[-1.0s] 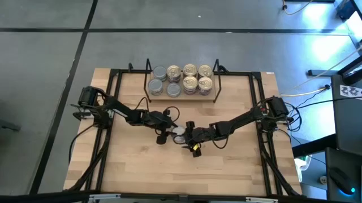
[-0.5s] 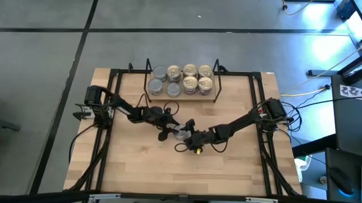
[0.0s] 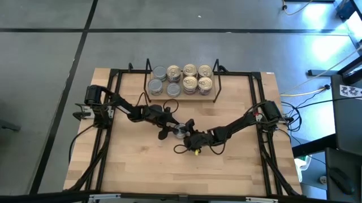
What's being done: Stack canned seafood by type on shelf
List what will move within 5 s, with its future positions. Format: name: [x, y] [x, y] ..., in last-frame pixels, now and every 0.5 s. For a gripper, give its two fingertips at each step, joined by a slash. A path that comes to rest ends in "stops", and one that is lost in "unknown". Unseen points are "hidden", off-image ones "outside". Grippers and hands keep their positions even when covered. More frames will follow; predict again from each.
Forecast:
silver seafood can: [181, 131] [179, 127] [178, 124] [172, 111] [173, 91] stops
robot's left gripper: [178, 126]/[177, 131] [177, 125]/[177, 131] [166, 128]/[165, 134] [156, 128]/[156, 134] [156, 127]/[155, 134] [155, 128]/[155, 134] [155, 128]/[155, 134] [155, 128]/[155, 134] [155, 128]/[155, 134] [156, 127]/[156, 133] [155, 120]/[154, 122]
robot's right gripper: [182, 135]/[180, 128] [183, 136]/[182, 132] [182, 131]/[182, 127] [172, 116]/[172, 111] [171, 93]/[172, 89] [173, 91]/[174, 85] [173, 94]/[175, 84] [175, 94]/[177, 85] [175, 95]/[176, 85] [177, 111]/[177, 102] [194, 119]/[194, 117]

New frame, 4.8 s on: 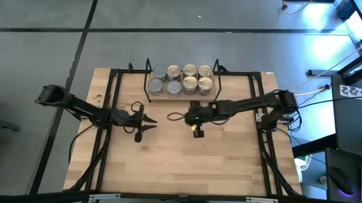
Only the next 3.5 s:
robot's left gripper: [158, 123]/[157, 127] [151, 119]/[151, 120] [150, 119]/[150, 120] [149, 119]/[149, 120] [142, 116]/[142, 116] stops
robot's right gripper: [186, 121]/[186, 120] [206, 116]/[206, 116] [222, 114]/[222, 113] [227, 112]/[227, 111] [227, 114]/[227, 113] stops

